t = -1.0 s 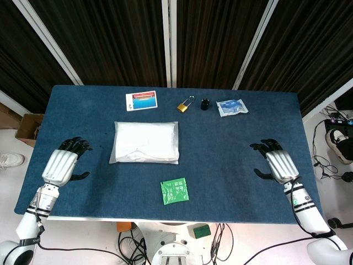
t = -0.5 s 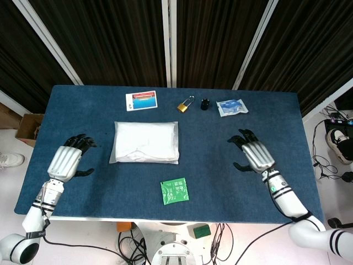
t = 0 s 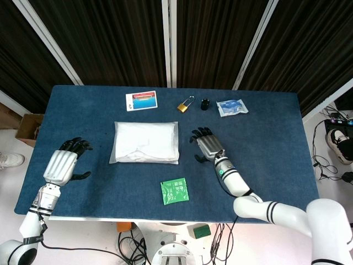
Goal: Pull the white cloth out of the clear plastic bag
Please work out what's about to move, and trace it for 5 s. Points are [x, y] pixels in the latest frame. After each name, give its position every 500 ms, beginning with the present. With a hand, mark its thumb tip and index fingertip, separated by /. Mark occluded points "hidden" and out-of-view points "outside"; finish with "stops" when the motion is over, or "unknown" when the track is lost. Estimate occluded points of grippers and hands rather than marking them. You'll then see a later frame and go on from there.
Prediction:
white folded cloth: [146, 142] [145, 142] [142, 142] [139, 142] [148, 141] [154, 140] [156, 140] [153, 140] [153, 138] [155, 139] [164, 143]
clear plastic bag: [146, 142] [144, 142] [141, 142] [138, 142] [147, 142] [153, 141] [154, 140] [152, 140] [152, 138] [152, 139] [145, 143]
left robot hand: [91, 173]/[93, 149] [87, 174]/[89, 150] [84, 175]/[85, 152] [82, 175]/[83, 151] [89, 175]/[91, 151] [118, 172]/[126, 150] [121, 169]/[123, 151] [123, 167]/[122, 152] [122, 160]/[122, 153] [121, 158]/[121, 153] [110, 160]/[111, 155]
right robot hand: [195, 156]/[190, 141] [178, 155]/[175, 138] [172, 153]/[170, 139] [168, 153]/[166, 141] [177, 147]/[176, 137] [184, 146]/[181, 133] [185, 143]/[183, 130] [181, 144]/[180, 131] [182, 144]/[180, 131] [185, 144]/[183, 132] [198, 146]/[197, 135]

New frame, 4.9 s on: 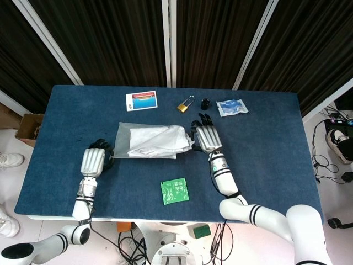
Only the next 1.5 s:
white folded cloth: [158, 141] [185, 149] [221, 148] [227, 152]
clear plastic bag: [147, 141] [139, 150] stops
left robot hand: [113, 158]/[113, 154] [102, 165]/[103, 160] [99, 165]/[99, 160] [105, 174]/[103, 146]
right robot hand: [192, 145]/[192, 134] [218, 148]/[220, 139] [254, 147]/[256, 140] [263, 161]/[265, 131]

